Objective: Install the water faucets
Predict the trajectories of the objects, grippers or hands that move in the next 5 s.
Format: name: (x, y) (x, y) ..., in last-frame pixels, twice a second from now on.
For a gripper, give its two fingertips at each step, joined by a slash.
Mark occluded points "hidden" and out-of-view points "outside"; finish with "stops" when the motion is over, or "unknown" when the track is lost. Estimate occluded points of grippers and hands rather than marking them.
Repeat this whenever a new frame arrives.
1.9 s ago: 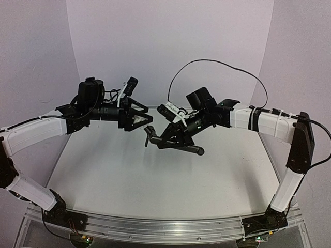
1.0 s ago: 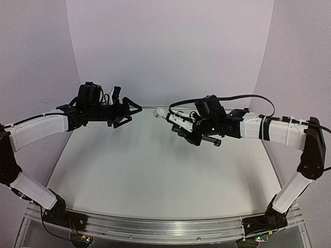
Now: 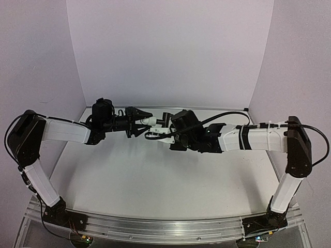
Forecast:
dark metal faucet: (175, 131) (179, 139) (179, 140) (178, 140) (177, 138) (180, 128) (173, 129) (171, 128) (173, 131) (176, 134) (176, 133)
white plastic elbow fitting: (148, 121) (150, 126) (148, 119) (146, 117) (146, 119) (151, 117) (146, 125) (145, 125) (145, 124) (145, 121) (142, 114)
left gripper: (153, 115)/(151, 127) (155, 122)/(151, 130) (148, 117)/(152, 121) (143, 112)/(147, 122) (139, 116)/(140, 123) (141, 109)/(138, 123) (145, 109)/(143, 129) (148, 117)/(146, 130) (149, 120)/(147, 129) (150, 118)/(145, 124) (141, 111)/(144, 114)
right gripper: (170, 148)/(171, 139) (167, 147)/(170, 140) (166, 142)/(170, 135) (165, 142)/(169, 134) (165, 144)/(168, 136) (175, 143)/(177, 135) (173, 150)/(172, 141) (171, 150)/(170, 142) (169, 149)/(170, 141) (165, 141)/(168, 134) (161, 132)/(165, 125)

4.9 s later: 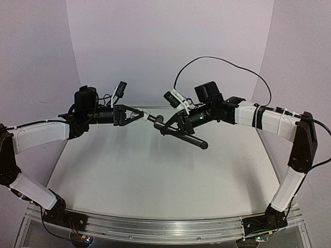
dark metal faucet: (176, 133) (178, 135) (183, 134) (185, 133) (176, 137) (175, 134) (175, 133) (175, 140) (173, 139) (171, 124) (176, 129)
white plastic elbow fitting: (142, 114) (144, 113) (152, 113) (158, 119) (151, 131) (150, 128) (150, 126) (150, 128) (148, 122) (145, 104) (148, 112)
left gripper: (142, 111)/(144, 114) (137, 108)/(142, 113) (135, 104)/(134, 113) (140, 106)/(132, 119) (150, 116)/(144, 133) (151, 119)/(145, 137) (153, 120)/(149, 133) (153, 121)/(148, 133) (152, 116)/(147, 126) (145, 98)/(143, 106) (149, 104)/(146, 116)
right gripper: (160, 132)/(164, 125) (163, 135)/(167, 128) (170, 135)/(174, 128) (176, 139)/(179, 132) (173, 153)/(174, 145) (171, 151)/(172, 144) (170, 150)/(172, 143) (166, 149)/(170, 142) (158, 136)/(163, 130) (154, 115)/(158, 112) (161, 126)/(165, 121)

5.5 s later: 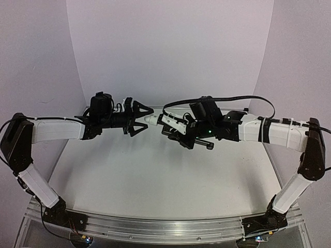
dark metal faucet: (182, 135) (181, 136) (179, 135) (176, 139) (181, 141) (181, 138) (177, 137) (179, 138) (181, 135) (181, 138) (179, 137)
white plastic elbow fitting: (152, 120) (149, 118) (145, 116) (141, 119) (150, 123) (149, 126) (146, 128) (145, 123) (144, 115) (145, 121) (147, 125)
left gripper: (154, 111)/(148, 126) (154, 113)/(148, 123) (147, 112)/(148, 118) (144, 109)/(147, 117) (141, 107)/(136, 113) (139, 108)/(133, 121) (148, 119)/(142, 131) (150, 120)/(144, 124) (147, 111)/(147, 118) (138, 108)/(143, 117) (135, 108)/(138, 122)
right gripper: (168, 137)/(173, 131) (166, 138)/(170, 131) (164, 137)/(169, 129) (163, 140)/(167, 132) (168, 142)/(172, 136) (173, 147)/(176, 140) (171, 149)/(174, 142) (166, 142)/(170, 135) (167, 136)/(170, 129) (166, 141)/(170, 134) (169, 146)/(172, 139)

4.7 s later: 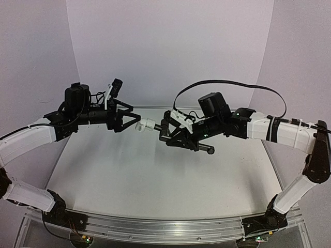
dark metal faucet: (180, 140) (178, 136) (173, 135) (168, 137) (168, 139) (169, 140) (174, 140) (187, 141) (183, 134) (171, 132) (167, 130)
white plastic elbow fitting: (145, 125) (148, 125) (147, 127) (142, 131) (141, 127) (137, 120) (140, 118) (156, 120) (156, 120) (147, 127) (143, 125)
left gripper: (133, 108)/(141, 118) (136, 108)/(137, 124) (142, 113)/(140, 131) (151, 123)/(150, 137) (151, 119)/(145, 130) (149, 113)/(143, 121) (139, 106)/(139, 113) (128, 100)/(131, 108) (143, 106)/(137, 118) (147, 110)/(144, 131) (151, 118)/(148, 133)
right gripper: (166, 144)/(170, 136) (172, 148)/(174, 140) (171, 152)/(172, 144) (167, 157)/(167, 148) (160, 151)/(163, 143) (155, 141)/(159, 134) (160, 141)/(164, 133) (173, 143)/(177, 136) (176, 144)/(178, 138) (173, 155)/(172, 146) (169, 153)/(168, 145)

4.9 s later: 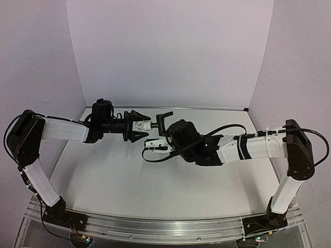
dark metal faucet: (167, 129) (168, 133) (169, 133) (169, 132) (176, 139) (189, 129) (176, 131) (173, 132) (180, 140) (175, 140) (175, 144)
white plastic elbow fitting: (144, 126) (142, 124) (138, 116) (137, 108) (147, 112) (163, 106) (151, 122) (147, 122) (146, 126) (141, 124) (140, 123)
left gripper: (151, 118)/(149, 134) (150, 118)/(146, 129) (146, 111)/(141, 118) (142, 103)/(142, 108) (139, 103)/(136, 114) (142, 99)/(135, 109) (151, 109)/(147, 128) (152, 115)/(145, 126) (153, 121)/(146, 123) (149, 119)/(150, 125) (146, 113)/(147, 126)
right gripper: (170, 153)/(168, 145) (165, 152)/(166, 144) (155, 134)/(160, 128) (155, 131)/(159, 124) (163, 139)/(167, 131) (176, 131)/(180, 125) (172, 148)/(173, 140) (169, 148)/(170, 140) (167, 146)/(169, 138) (164, 146)/(166, 138) (164, 146)/(166, 138)

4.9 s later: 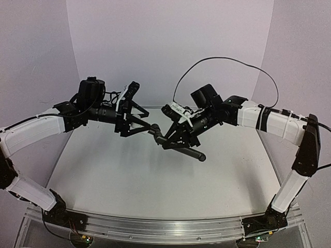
dark metal faucet: (173, 145) (179, 144) (180, 142) (176, 143) (175, 142) (178, 142) (197, 142) (219, 143) (215, 138) stops
white plastic elbow fitting: (138, 122) (148, 124) (152, 123) (147, 124) (145, 122) (151, 117) (180, 117) (209, 122) stops
left gripper: (149, 114)/(151, 127) (139, 110)/(136, 123) (139, 111)/(136, 125) (150, 116)/(147, 128) (152, 116)/(146, 126) (149, 116)/(144, 124) (135, 110)/(128, 118) (128, 107)/(120, 116) (125, 109)/(116, 116) (115, 95)/(106, 104) (93, 71)/(86, 81)
right gripper: (163, 147)/(165, 138) (166, 146)/(170, 139) (166, 144)/(170, 138) (162, 145)/(166, 139) (160, 144)/(164, 137) (163, 140)/(167, 134) (184, 138)/(189, 134) (210, 141)/(216, 139) (207, 138)/(213, 136) (217, 117)/(226, 120) (248, 79)/(256, 94)

